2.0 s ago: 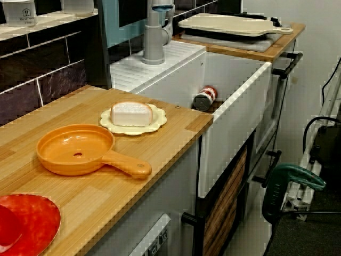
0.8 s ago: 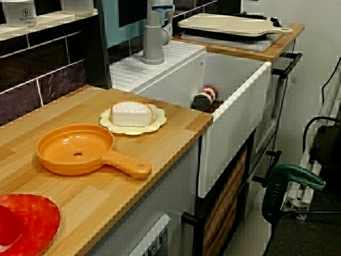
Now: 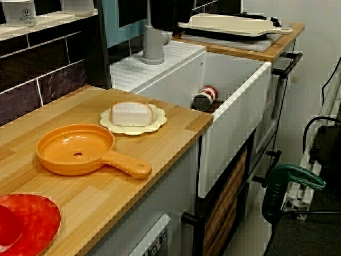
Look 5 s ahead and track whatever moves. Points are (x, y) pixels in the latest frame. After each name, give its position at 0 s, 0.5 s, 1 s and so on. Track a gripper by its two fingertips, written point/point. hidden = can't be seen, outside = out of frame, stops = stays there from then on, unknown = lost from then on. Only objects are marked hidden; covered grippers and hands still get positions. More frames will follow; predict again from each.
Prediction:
black robot gripper: (163, 29)/(180, 21) (161, 30)/(179, 22) (160, 31)/(178, 23) (157, 57)/(173, 46) (152, 77)/(166, 64) (145, 88)/(157, 74) (137, 98)/(147, 84) (131, 108)/(140, 93) (133, 113)/(142, 98) (135, 118)/(143, 102) (137, 123)/(145, 107)

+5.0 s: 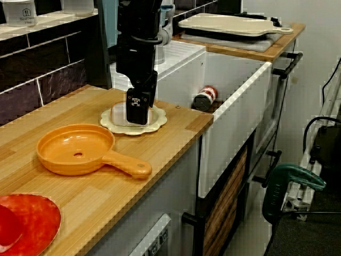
white toy bread piece: (132, 114) (131, 115) (126, 113) (118, 107) (109, 101) (90, 101) (64, 116) (61, 126) (71, 134) (80, 139) (82, 139)
pale yellow scalloped plate: (133, 119) (133, 120) (133, 122) (134, 124) (135, 127) stops
black robot gripper: (137, 123)/(145, 107) (137, 126)/(145, 110) (135, 125)/(142, 109) (130, 119)/(135, 103) (124, 113)/(128, 97) (107, 114)/(111, 98) (84, 131)/(90, 114) (80, 142)/(87, 124) (90, 148)/(97, 131) (101, 147)/(108, 130) (113, 116)/(127, 99)

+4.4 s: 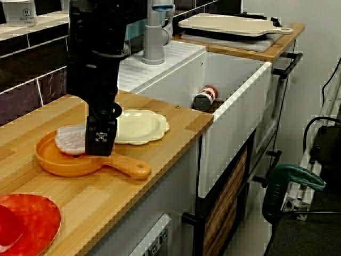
pale yellow scalloped plate: (135, 127) (135, 127) (135, 127) (135, 127) (135, 127) (135, 127) (136, 126) (136, 126) (138, 125) (139, 124) (141, 123)
black robot gripper: (98, 154)/(104, 136) (111, 122)/(123, 106) (123, 90)/(141, 75) (132, 87)/(149, 75) (139, 101)/(149, 95) (144, 113)/(149, 112) (142, 118)/(147, 116) (140, 122)/(145, 120) (139, 122)/(143, 120) (138, 116)/(143, 114) (137, 111)/(142, 108)

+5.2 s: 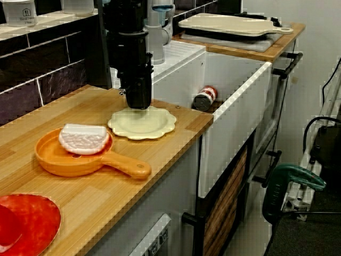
pale yellow scalloped plate: (142, 123) (142, 123) (142, 123) (142, 120) (143, 117) (144, 113) (148, 108) (156, 104) (161, 101) stops
black robot gripper: (137, 108)/(142, 106) (133, 116)/(138, 114) (132, 121)/(137, 118) (137, 119)/(142, 116) (142, 115)/(147, 113) (148, 112)/(152, 109) (155, 107)/(159, 104) (165, 99)/(169, 96) (167, 94)/(171, 92) (159, 94)/(163, 91) (151, 94)/(155, 91)

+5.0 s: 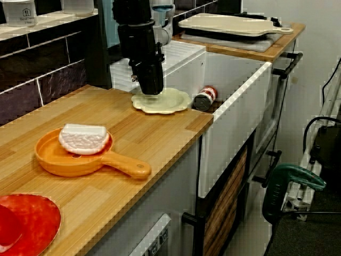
pale yellow scalloped plate: (161, 101) (161, 101) (161, 100) (163, 98) (166, 97) (169, 97) hidden hidden hidden hidden hidden
black robot gripper: (151, 94)/(155, 91) (145, 100)/(150, 98) (145, 106)/(150, 103) (152, 108)/(157, 105) (156, 104)/(161, 101) (160, 100)/(164, 97) (157, 102)/(164, 95) (153, 105)/(163, 93) (144, 106)/(157, 91) (131, 102)/(144, 90) (118, 98)/(131, 88)

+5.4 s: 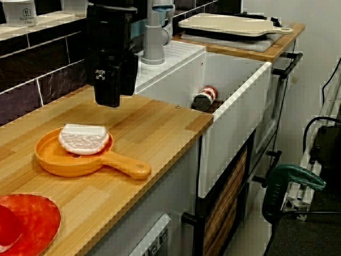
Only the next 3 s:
black robot gripper: (107, 105)/(124, 94) (88, 120)/(107, 107) (78, 131)/(97, 116) (80, 137)/(97, 119) (78, 137)/(94, 118) (76, 136)/(90, 115) (74, 140)/(87, 118)

